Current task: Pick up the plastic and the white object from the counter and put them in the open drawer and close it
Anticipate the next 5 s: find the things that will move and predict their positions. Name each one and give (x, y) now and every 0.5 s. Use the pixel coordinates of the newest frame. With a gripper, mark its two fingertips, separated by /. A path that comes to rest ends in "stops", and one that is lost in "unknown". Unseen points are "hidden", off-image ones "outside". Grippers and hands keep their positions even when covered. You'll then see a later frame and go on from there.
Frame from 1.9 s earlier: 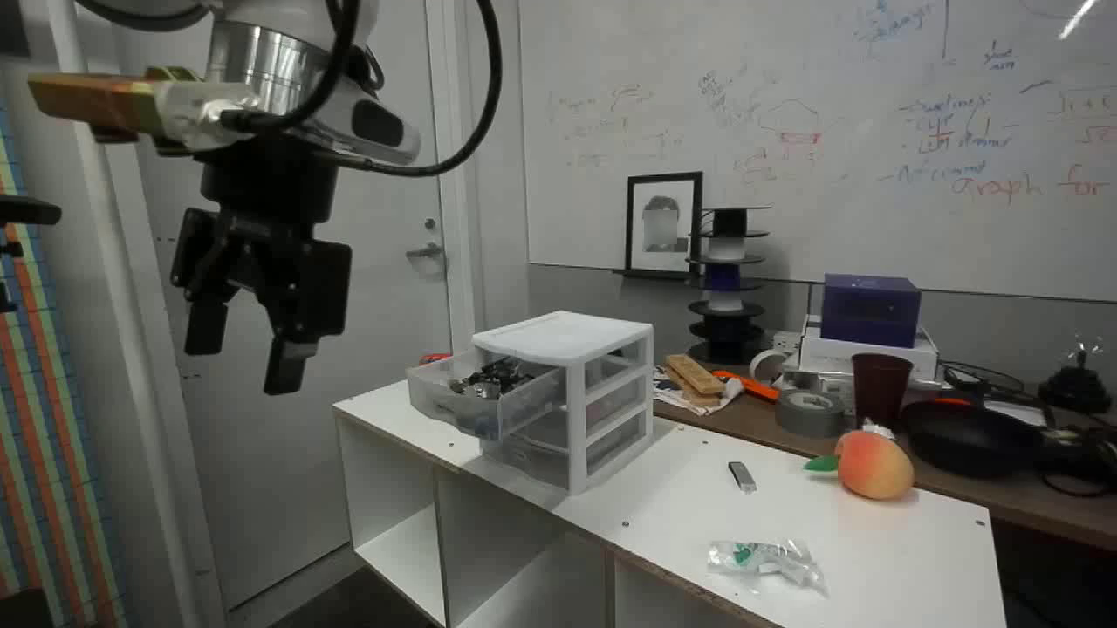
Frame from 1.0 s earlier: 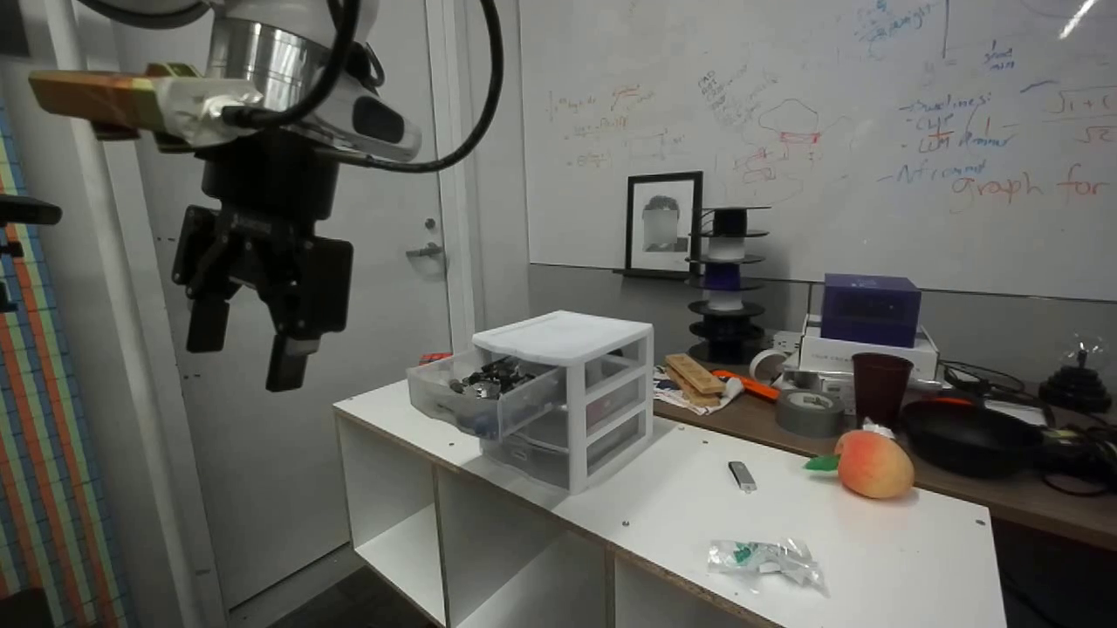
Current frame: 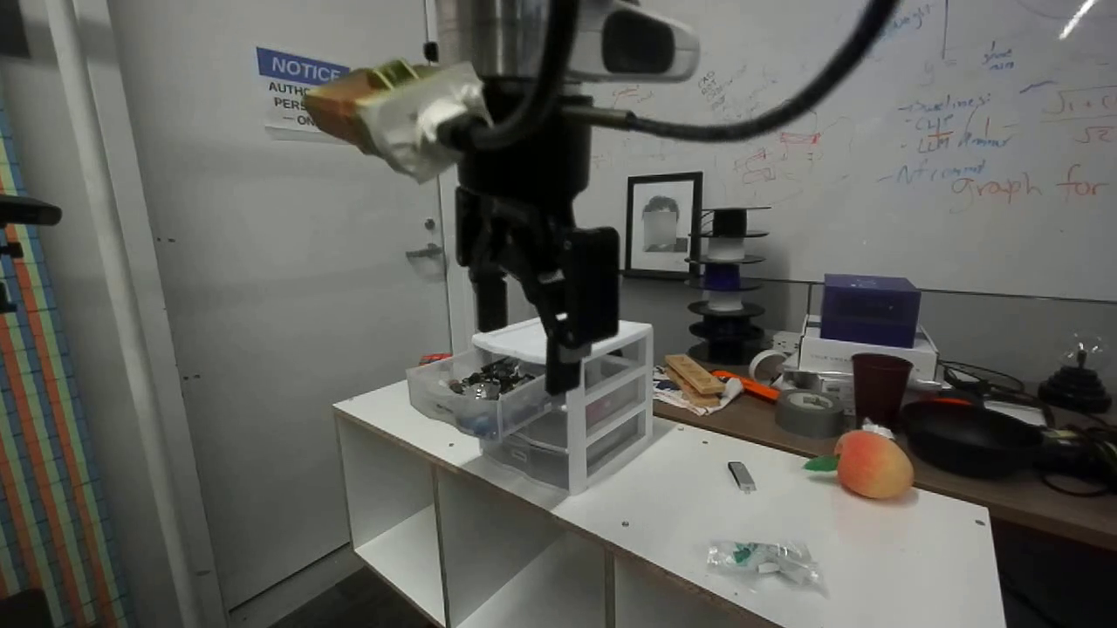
clear plastic bag with green print: (766, 562) (766, 562) (766, 562) (766, 562) (766, 562) (769, 563) (774, 558) (731, 496) (670, 413) (610, 330) (570, 339)
gripper: (564, 391)/(496, 336) (696, 476)/(640, 393) (790, 518)/(734, 431) (782, 550)/(739, 467) (774, 590)/(732, 509) (767, 597)/(743, 556) (763, 569)/(760, 563) (737, 519)/(736, 518) (713, 426)/(712, 425) (607, 341)/(606, 341) (468, 274)/(467, 274)

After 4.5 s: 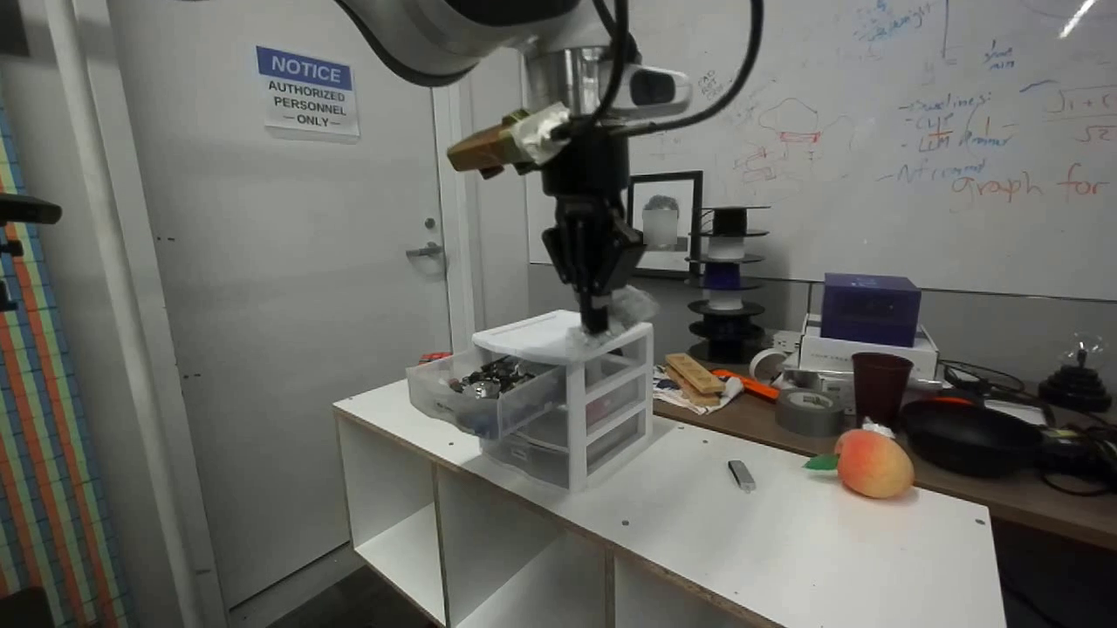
clear plastic bag with green print: (606, 324) (567, 341) (528, 357) (492, 372) stops
gripper: (597, 334)/(596, 334) (464, 277)/(463, 277) (465, 357)/(464, 357) (496, 378)/(495, 378) (471, 385)/(470, 384) (471, 400)/(457, 390) (554, 339)/(507, 316) (682, 318)/(621, 284) (799, 415)/(695, 378) (864, 474)/(751, 456) (845, 438)/(758, 444)

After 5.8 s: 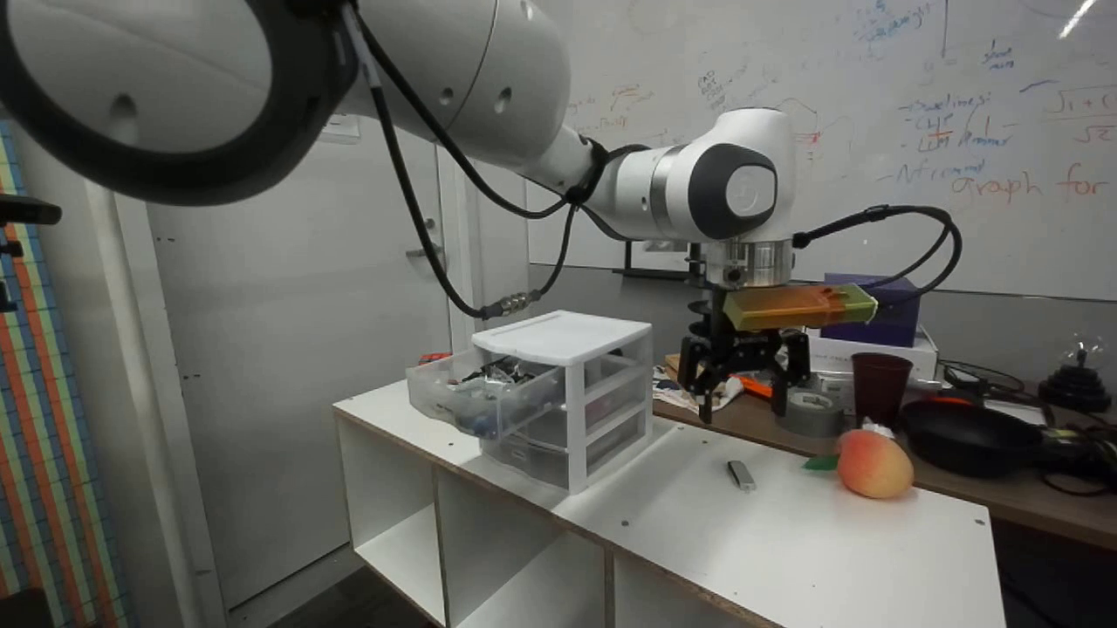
small white and grey stick: (742, 475) (742, 475) (742, 475) (742, 472) (745, 461) (748, 451) (735, 395) (717, 327) (649, 284) (512, 321) (469, 364)
gripper: (778, 418)/(710, 425) (774, 454)/(706, 459) (771, 476)/(704, 481) (762, 485)/(717, 489) (749, 486)/(735, 487) (753, 473)/(739, 475) (756, 404)/(742, 406) (728, 336)/(713, 338) (668, 293)/(651, 296) (524, 330)/(507, 333) (470, 377)/(453, 379)

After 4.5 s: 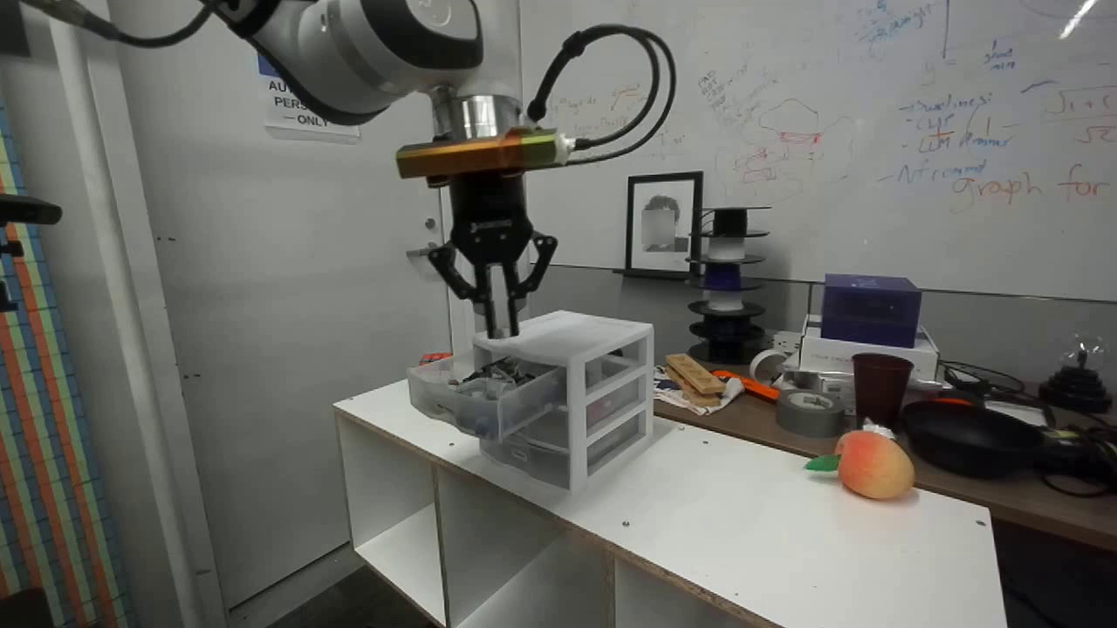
small white and grey stick: (503, 324) (467, 367) (464, 370) (464, 370) (464, 370) (464, 370) hidden hidden hidden hidden hidden
translucent plastic drawer: (492, 391) (492, 391) (492, 391) (492, 391) (492, 391) (492, 391) (493, 391) (506, 386) (530, 376) (555, 367) (559, 365)
gripper: (515, 336)/(498, 338) (472, 376)/(455, 378) (495, 360)/(477, 364) (521, 336)/(469, 348) (470, 329)/(398, 337) (407, 378)/(349, 362) (425, 445)/(388, 421) (449, 428)/(436, 423) (505, 410)/(505, 410) (556, 402)/(556, 402) (524, 406)/(523, 406)

